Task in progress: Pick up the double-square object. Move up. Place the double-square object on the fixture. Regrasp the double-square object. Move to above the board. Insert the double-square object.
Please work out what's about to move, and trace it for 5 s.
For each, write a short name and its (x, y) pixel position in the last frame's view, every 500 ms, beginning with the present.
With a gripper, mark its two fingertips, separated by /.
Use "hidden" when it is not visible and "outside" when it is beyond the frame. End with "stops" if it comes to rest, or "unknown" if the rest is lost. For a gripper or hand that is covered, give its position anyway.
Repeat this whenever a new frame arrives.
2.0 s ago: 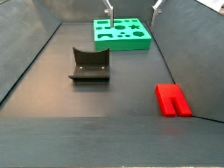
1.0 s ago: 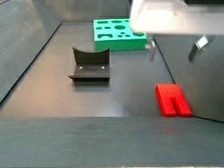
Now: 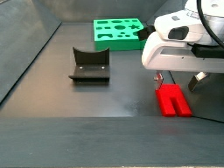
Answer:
red double-square block: (173, 100) (171, 100) (162, 99) (158, 99) (158, 98) (159, 97) (161, 90) (167, 74) (177, 54) (168, 32) (151, 25)
gripper: (159, 88)/(188, 89) (156, 90)/(184, 90) (140, 97)/(167, 96) (147, 96)/(159, 96) (147, 96)/(159, 95) (147, 96)/(159, 95) (148, 87)/(161, 86) (152, 72)/(166, 72) (158, 53)/(173, 52) (152, 32)/(168, 32) (133, 19)/(148, 19)

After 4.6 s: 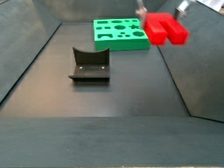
red double-square block: (165, 28) (147, 24) (129, 19) (110, 15) (95, 18) (90, 24) (91, 42) (91, 59) stops
gripper: (148, 28)/(164, 28) (129, 17)/(144, 17) (115, 11)/(128, 12) (102, 15)/(115, 16) (87, 16)/(101, 17) (83, 16)/(96, 16) (85, 37)/(97, 37) (85, 56)/(96, 56) (85, 56)/(96, 56) (75, 47)/(101, 47) (71, 26)/(100, 27)

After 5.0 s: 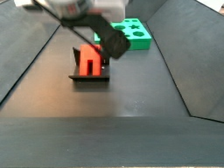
gripper: (71, 26)/(100, 27) (73, 5)/(102, 4) (74, 6)/(102, 4) (73, 8)/(103, 5) (74, 7)/(104, 5) (74, 6)/(105, 4) (75, 5)/(106, 3) (74, 8)/(106, 5) (78, 31)/(106, 29) (80, 49)/(106, 47) (80, 58)/(105, 56)

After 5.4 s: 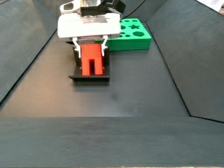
red double-square block: (92, 59) (92, 49) (92, 26) (90, 7) (90, 1) hidden hidden hidden hidden hidden hidden
gripper: (85, 58)/(100, 57) (87, 46)/(99, 45) (86, 26)/(99, 25) (84, 4)/(97, 3) outside outside outside outside outside outside outside

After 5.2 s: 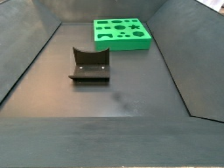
red double-square block: hidden hidden (107, 0) (105, 3) (102, 7) (101, 10) (102, 12) (102, 15) (102, 15) (104, 16) (107, 23)
gripper: outside outside outside outside outside/(105, 0) (97, 10)/(106, 10) (98, 13)/(107, 13) (97, 13)/(106, 13) (96, 13)/(105, 14) (99, 14)/(107, 14) (104, 21)/(112, 21)

